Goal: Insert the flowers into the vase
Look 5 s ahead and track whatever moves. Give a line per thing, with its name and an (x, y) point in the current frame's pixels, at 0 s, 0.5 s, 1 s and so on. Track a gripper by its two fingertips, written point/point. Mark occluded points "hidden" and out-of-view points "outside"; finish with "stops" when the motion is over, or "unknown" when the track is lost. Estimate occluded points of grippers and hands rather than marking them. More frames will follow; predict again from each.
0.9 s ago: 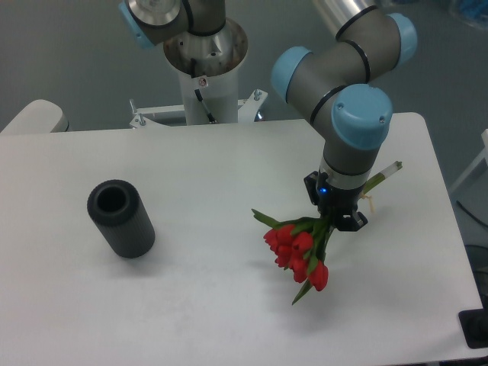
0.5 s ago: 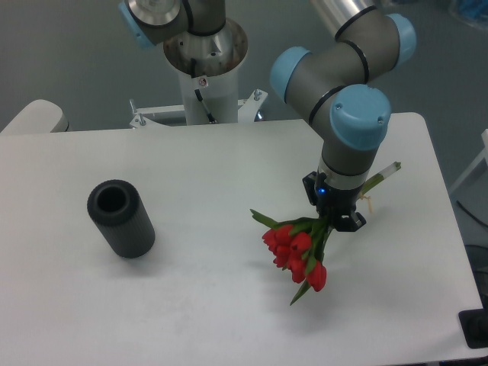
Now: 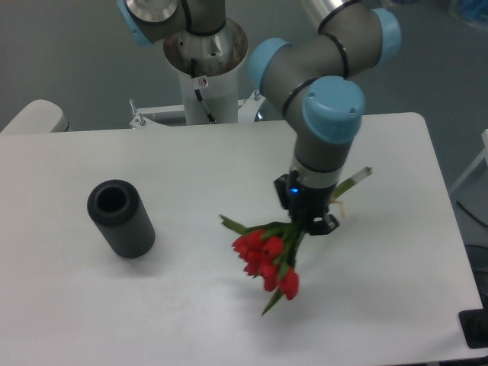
red tulip bouquet: (284, 243) (223, 242) (161, 241) (112, 224) (76, 185) (63, 176) (61, 181) (63, 187) (77, 197) (89, 204) (91, 203)
gripper: (303, 230)/(299, 225) (250, 241)/(245, 237) (198, 239)/(195, 236) (126, 223)/(124, 220) (80, 181)/(78, 177) (70, 177)/(68, 173) (70, 181)/(68, 176) (72, 195)/(68, 185) (80, 205)/(72, 183) (98, 212)/(81, 171) (143, 214)/(119, 174)

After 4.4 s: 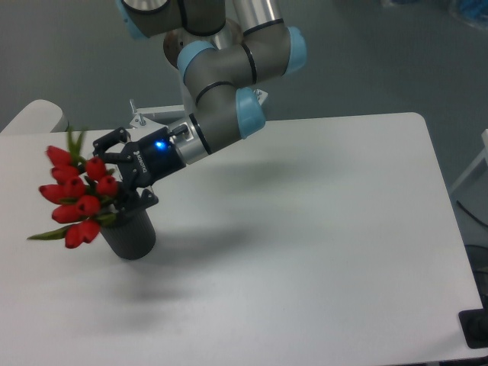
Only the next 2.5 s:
gripper: (91, 210)/(77, 173) (133, 215)/(110, 173) (180, 214)/(151, 176) (260, 218)/(224, 188) (326, 220)/(288, 196) (349, 221)/(315, 194)

